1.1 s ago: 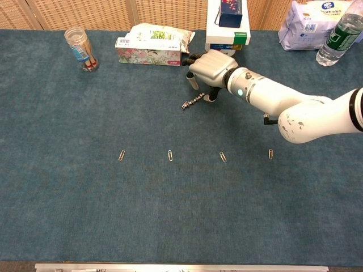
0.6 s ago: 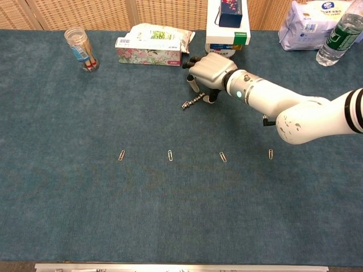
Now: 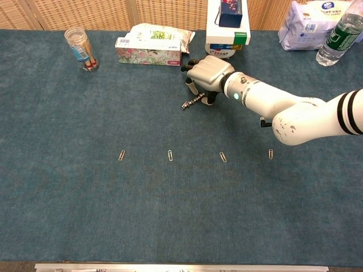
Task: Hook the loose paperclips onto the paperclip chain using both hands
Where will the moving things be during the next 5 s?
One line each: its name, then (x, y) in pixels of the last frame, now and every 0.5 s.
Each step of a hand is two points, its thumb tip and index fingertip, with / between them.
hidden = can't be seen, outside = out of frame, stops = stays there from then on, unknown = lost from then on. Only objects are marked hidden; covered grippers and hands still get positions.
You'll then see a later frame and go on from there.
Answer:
silver magnetic bead chain: (193, 101) (193, 101) (194, 101) (192, 100) (191, 99) (189, 97) (189, 98) (199, 102) (221, 112) (238, 128) (241, 139)
five-fingered robot hand: (203, 100)/(196, 94) (202, 100)/(197, 95) (202, 100)/(199, 95) (200, 97)/(196, 92) (199, 95)/(195, 91) (197, 93)/(193, 90) (196, 94)/(193, 90) (206, 98)/(202, 94) (229, 109)/(224, 104) (247, 124)/(242, 119) (249, 136)/(244, 131)

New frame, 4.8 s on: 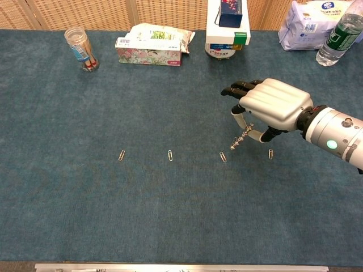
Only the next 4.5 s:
silver magnetic bead chain: (242, 137) (239, 141) (236, 141) (247, 137) (273, 136) (291, 141) (292, 143) (284, 141) (283, 124) (281, 113)
metal paperclip: (223, 157) (223, 157) (225, 155) (238, 151) (262, 150) (280, 155) (281, 156) (273, 154) (271, 136) (282, 121)
metal paperclip: (271, 154) (271, 154) (271, 154) (271, 154) (271, 154) (271, 154) (272, 153) (273, 153) (271, 135) (282, 121)
five-fingered robot hand: (250, 133)/(245, 128) (246, 138)/(242, 133) (243, 138)/(238, 133) (254, 135)/(250, 130) (281, 135)/(276, 130) (299, 140)/(294, 135) (299, 142)/(295, 137) (292, 141)/(287, 135) (291, 123)/(287, 117) (302, 107)/(287, 79)

